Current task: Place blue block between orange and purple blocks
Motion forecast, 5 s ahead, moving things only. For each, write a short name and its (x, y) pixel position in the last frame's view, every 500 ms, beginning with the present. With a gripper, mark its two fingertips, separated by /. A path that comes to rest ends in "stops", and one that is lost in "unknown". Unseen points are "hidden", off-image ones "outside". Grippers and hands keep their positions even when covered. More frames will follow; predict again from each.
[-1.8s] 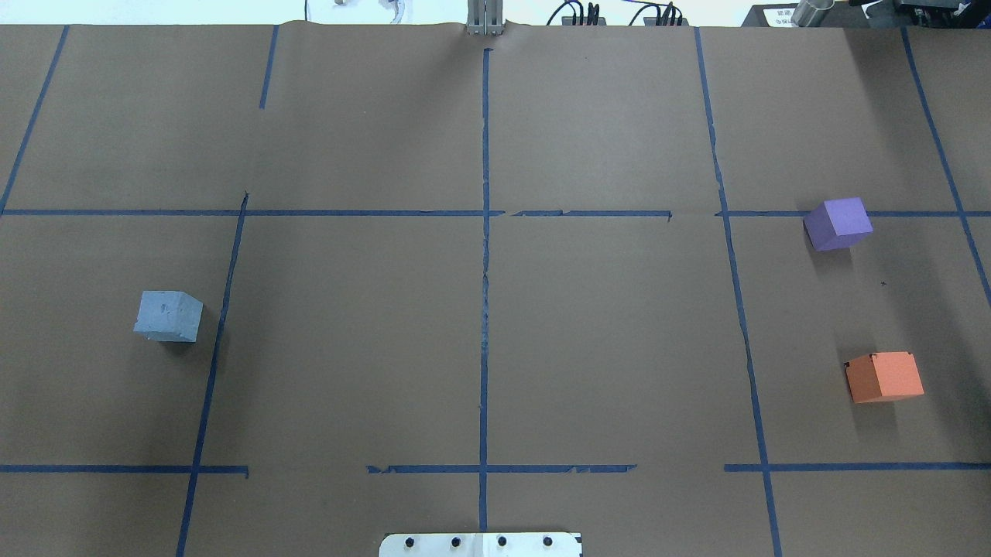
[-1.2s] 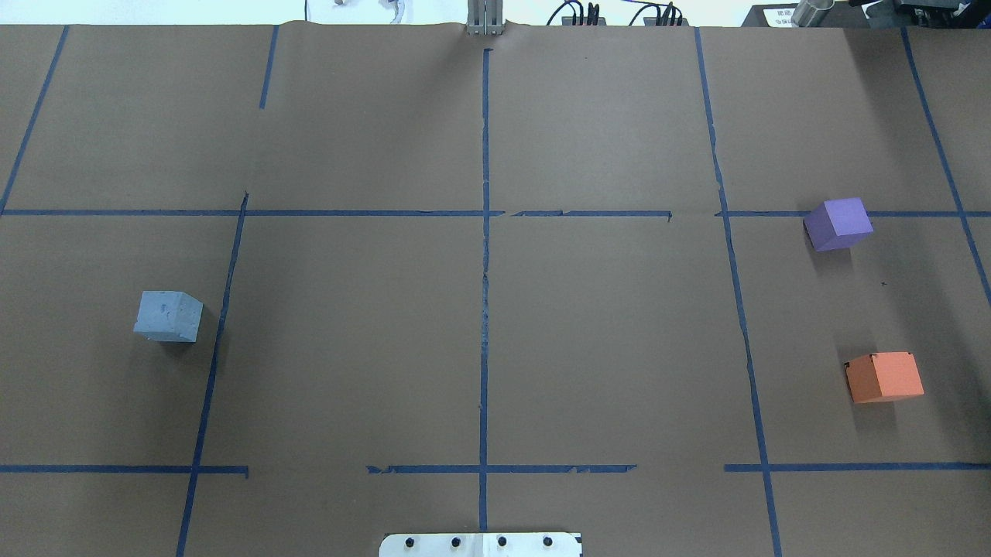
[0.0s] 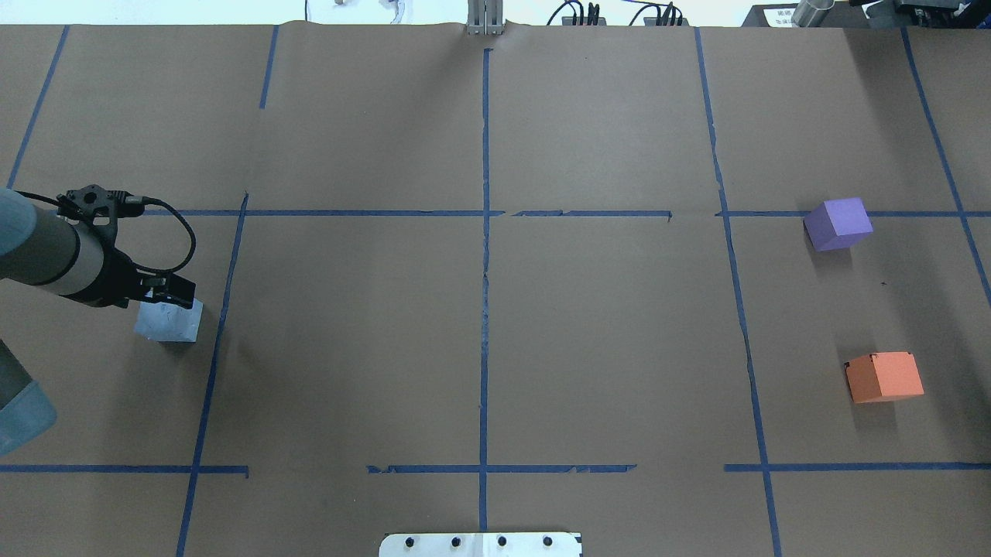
light blue block: (169, 316) (196, 303) (223, 289) (286, 282) (414, 290) (440, 293) (466, 296) (486, 299) stops
robot's left gripper: (130, 300)/(189, 301) (147, 317)/(205, 320) (173, 313)/(209, 315) (277, 270)/(309, 272) (422, 290)/(455, 290) (466, 302)/(506, 301) (445, 283)/(503, 282) (316, 231)/(379, 240) (13, 152)/(78, 176) outside outside
robot's right gripper: outside outside outside outside outside outside outside outside outside (912, 196)/(966, 183) (742, 198)/(798, 191)

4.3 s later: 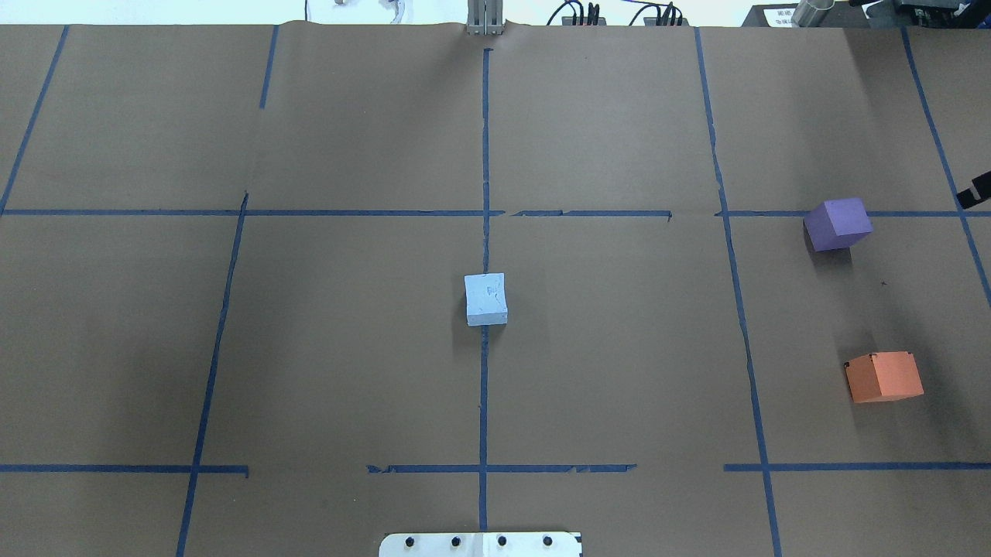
light blue block: (486, 299) (486, 299) (486, 299) (486, 299) (486, 299) (484, 299) (518, 276) (625, 263) (777, 280) (847, 289) (854, 291)
robot's right gripper: (955, 204)/outside (801, 190)/(855, 182) (603, 231)/(662, 227) (463, 264)/(523, 262) (454, 295)/(512, 291) (454, 301)/(509, 297) (480, 276)/(512, 275) (605, 240)/(636, 241) (772, 268)/(803, 266) (841, 290)/(872, 288) (834, 289)/(891, 287)

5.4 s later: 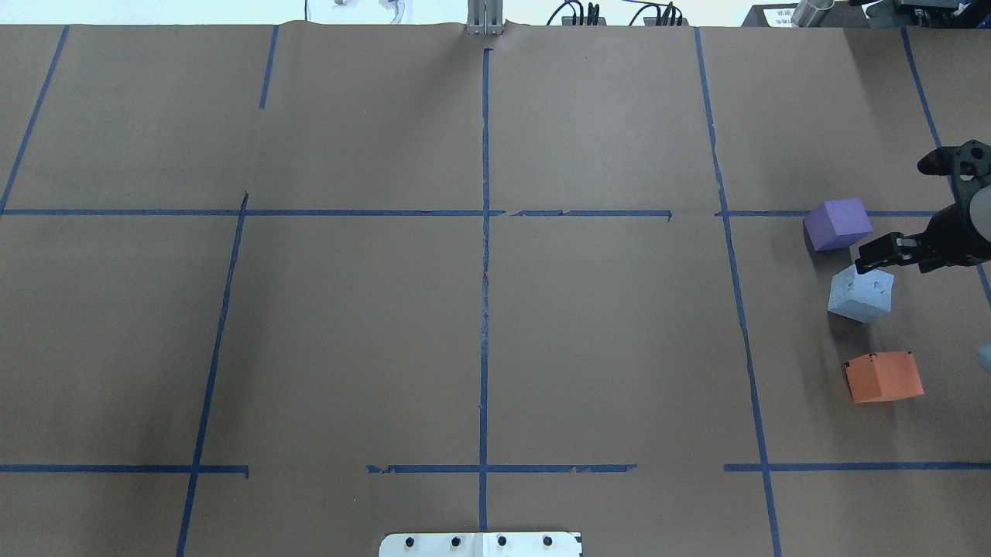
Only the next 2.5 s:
robot's right gripper: (859, 269)/(917, 268) (987, 240)/outside outside outside stops

